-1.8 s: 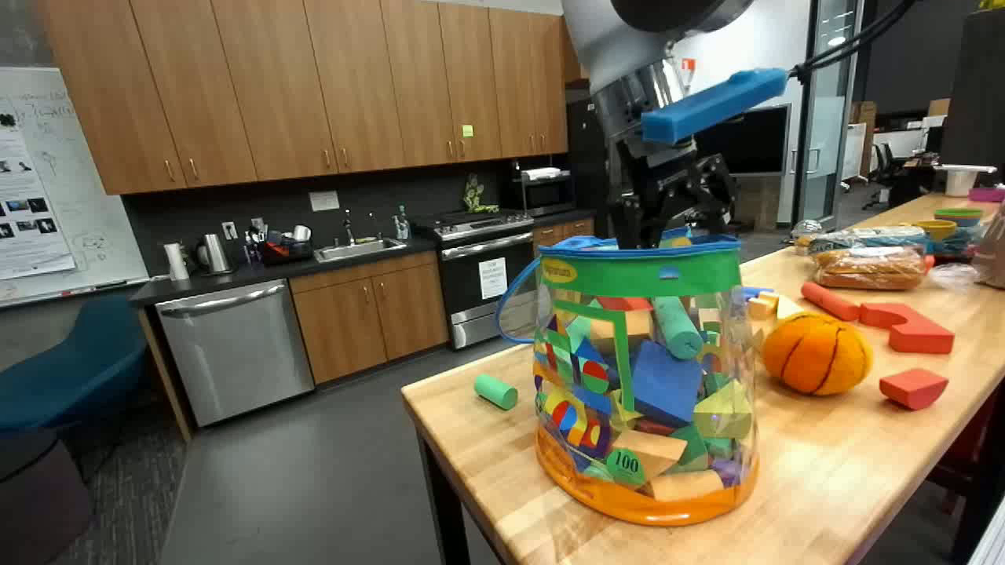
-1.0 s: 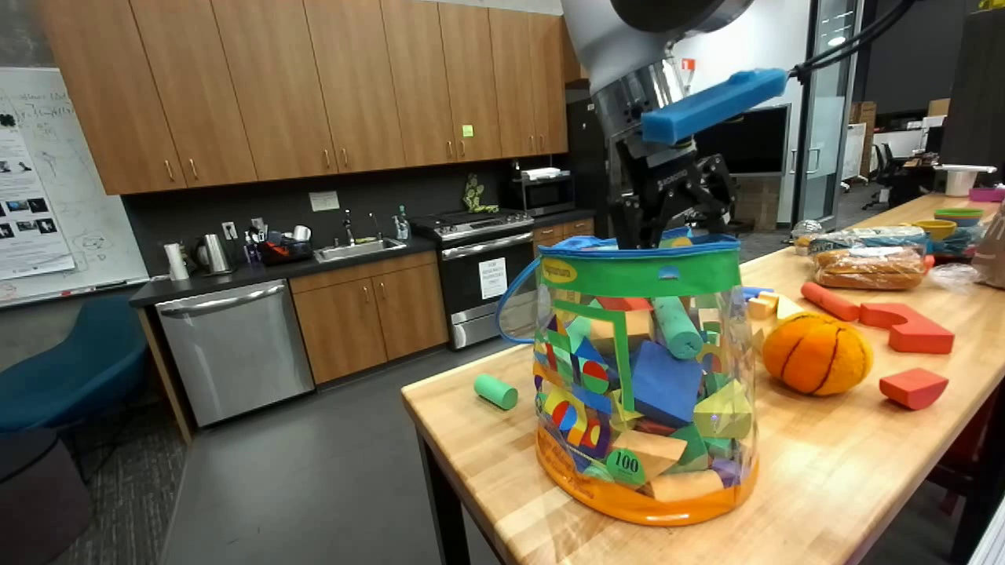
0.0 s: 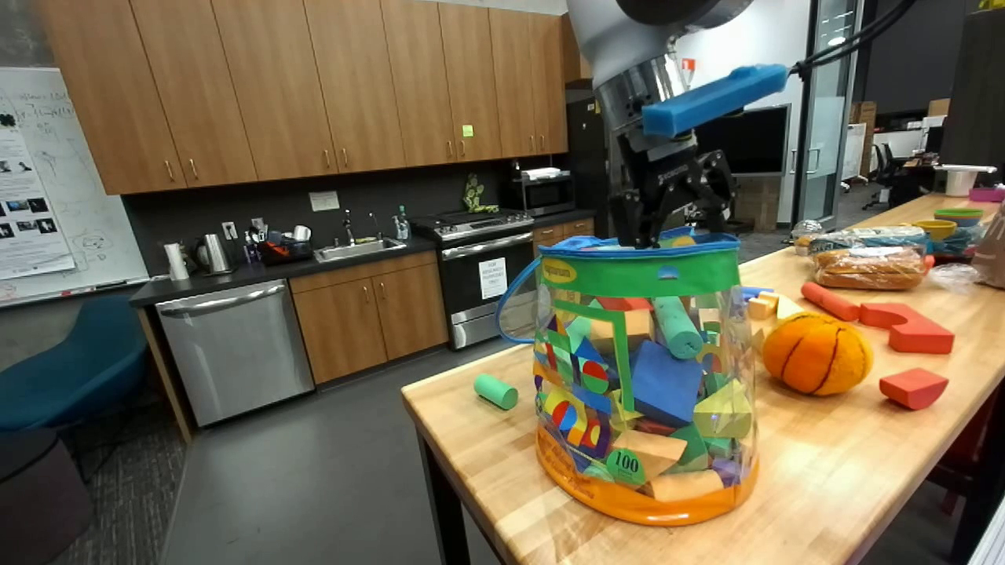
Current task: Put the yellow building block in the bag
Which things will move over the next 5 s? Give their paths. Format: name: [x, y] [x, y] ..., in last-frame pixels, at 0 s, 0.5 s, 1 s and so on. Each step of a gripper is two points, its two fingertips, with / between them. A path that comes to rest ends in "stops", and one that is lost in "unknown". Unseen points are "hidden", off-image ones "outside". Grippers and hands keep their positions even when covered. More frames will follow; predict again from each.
gripper: [721, 247]/[665, 277] [736, 195]/[674, 212] [768, 165]/[707, 170] [779, 179]/[724, 178] [791, 206]/[742, 205] [806, 246]/[758, 246] [820, 269]/[771, 268] [818, 292]/[768, 292] [839, 326]/[786, 329] [844, 318]/[790, 320] [849, 292]/[794, 295]

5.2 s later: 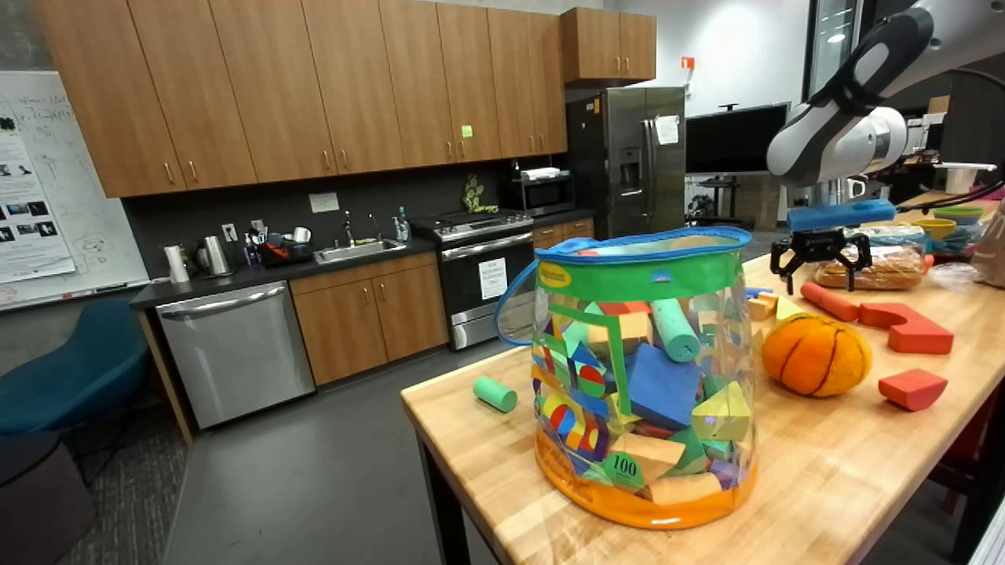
gripper: [847, 291]/[792, 295] [839, 290]/[786, 293] [828, 294]/[776, 296] [843, 311]/[791, 313] [842, 307]/[790, 310] [831, 299]/[780, 301] [823, 297]/[773, 298] [824, 310]/[774, 312] [823, 318]/[774, 319] [813, 323]/[778, 324] [821, 321]/[785, 324]

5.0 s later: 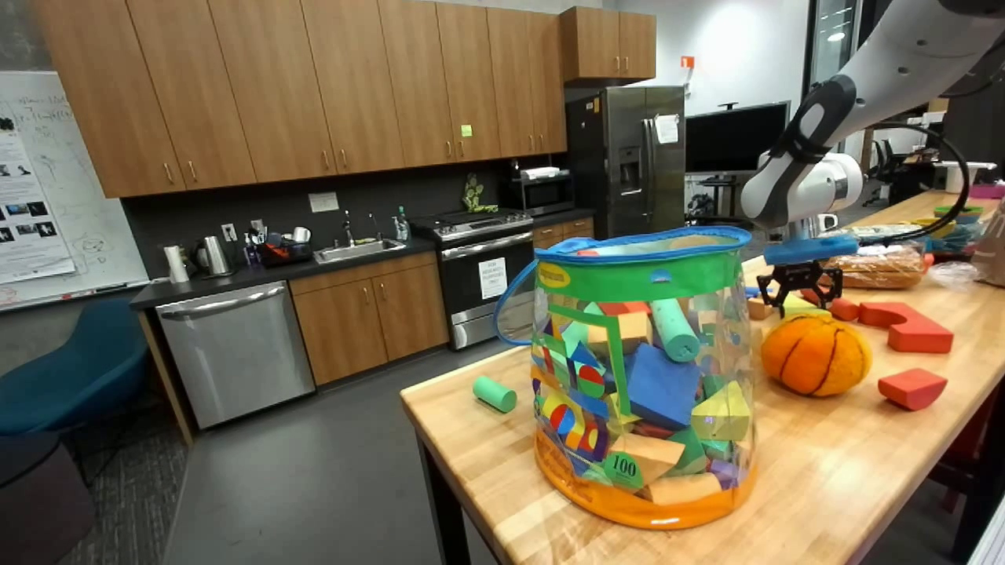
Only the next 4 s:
yellow triangular block: [804, 312] [801, 263] [785, 215] [766, 168] [748, 132] [704, 131] [674, 132] [668, 263] [667, 276]
gripper: [821, 321]/[785, 324] [821, 270]/[785, 276] [789, 218]/[753, 226] [780, 169]/[742, 182] [773, 129]/[735, 151] [735, 124]/[701, 156] [707, 124]/[680, 158] [691, 136]/[660, 177] [690, 135]/[660, 176]

